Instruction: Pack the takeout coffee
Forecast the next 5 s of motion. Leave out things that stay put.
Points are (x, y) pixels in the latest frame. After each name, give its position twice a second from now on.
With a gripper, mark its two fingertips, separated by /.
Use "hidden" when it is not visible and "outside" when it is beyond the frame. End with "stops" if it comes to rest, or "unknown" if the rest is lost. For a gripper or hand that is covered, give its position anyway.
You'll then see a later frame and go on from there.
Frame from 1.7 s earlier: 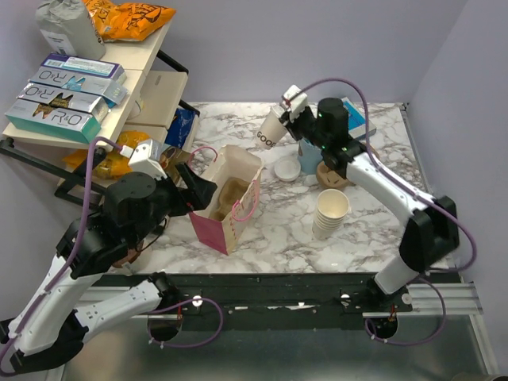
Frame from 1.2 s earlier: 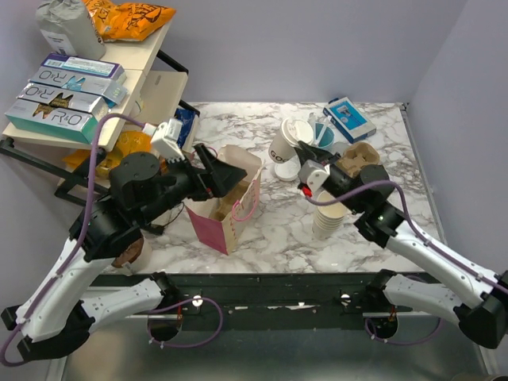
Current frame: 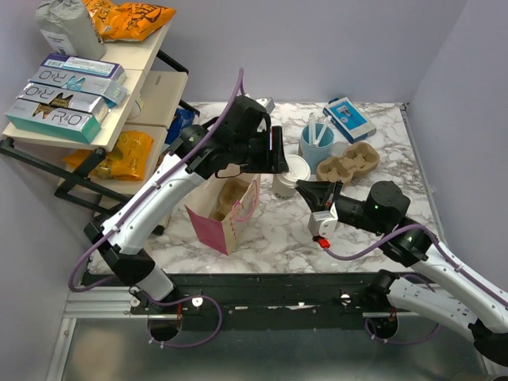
white lidded coffee cup: (290, 176) (289, 178) (289, 177) (291, 174) (237, 162) (203, 183) (215, 181) (231, 177) (251, 180) (258, 187) (260, 194)
paper bag with pink handles: (225, 201) (225, 201) (225, 201) (225, 201) (225, 201) (225, 201) (226, 202) (233, 206) (247, 209) stops
robot's left gripper: (268, 168)/(287, 168) (276, 172)/(283, 172) (278, 171)/(282, 170) (279, 166)/(283, 166) (219, 161)/(223, 160) (187, 180)/(191, 179) (201, 181)/(205, 180) (217, 172)/(221, 170) (240, 178)/(243, 177) (243, 183)/(247, 181) (248, 188)/(251, 187)
robot's right gripper: (296, 185)/(296, 183) (294, 189)/(294, 187) (294, 194)/(295, 182) (304, 196)/(322, 161) (302, 135)/(333, 113) (243, 156)/(260, 140) (249, 160)/(252, 157) (265, 169)/(265, 169) (285, 187)/(288, 186) (294, 176)/(320, 173) (309, 176)/(336, 174)

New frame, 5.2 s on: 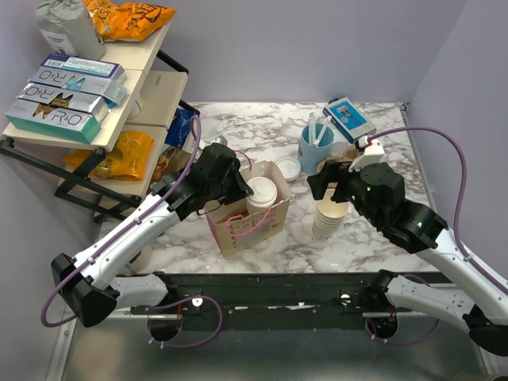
white lidded coffee cup: (260, 197) (262, 198) (264, 202) (264, 206) stops
robot's left gripper: (248, 192)/(251, 191) (250, 193)/(253, 191) (252, 198)/(256, 197) (253, 203)/(256, 202) (254, 204)/(257, 203) (253, 205)/(258, 203) (249, 208)/(261, 203) (247, 210)/(263, 203) (246, 208)/(264, 200) (244, 207)/(263, 199) (242, 204)/(261, 197)

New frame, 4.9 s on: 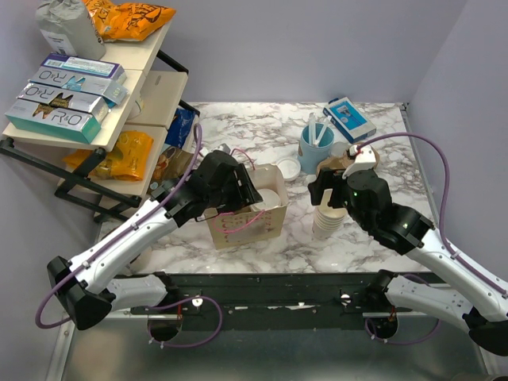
white wrapped straw: (319, 138) (319, 138) (319, 138) (319, 138) (319, 138) (321, 139) (325, 140) (333, 125) (328, 93) (238, 146) (211, 179)
robot's left gripper: (242, 205)/(261, 198) (238, 198)/(259, 190) (229, 181)/(254, 173) (202, 186)/(227, 182) (183, 196)/(209, 189) (183, 199)/(209, 191) (185, 201)/(211, 192) (187, 200)/(213, 192) (184, 203)/(210, 194) (177, 207)/(204, 197) (175, 212)/(202, 202)
robot's right gripper: (311, 184)/(339, 182) (310, 177)/(339, 175) (311, 150)/(341, 148) (322, 125)/(347, 127) (321, 122)/(334, 124) (326, 122)/(330, 123) (331, 119)/(332, 119) (344, 95)/(345, 95) (355, 67)/(356, 67) (261, 112)/(262, 111) (208, 156)/(208, 155)

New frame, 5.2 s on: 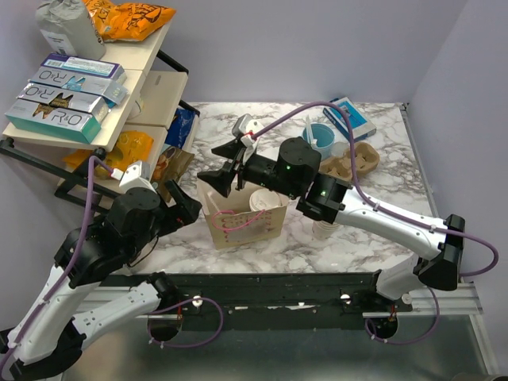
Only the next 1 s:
robot's right gripper: (198, 175)/(211, 151) (255, 122)/(283, 108) (351, 171)/(381, 176)

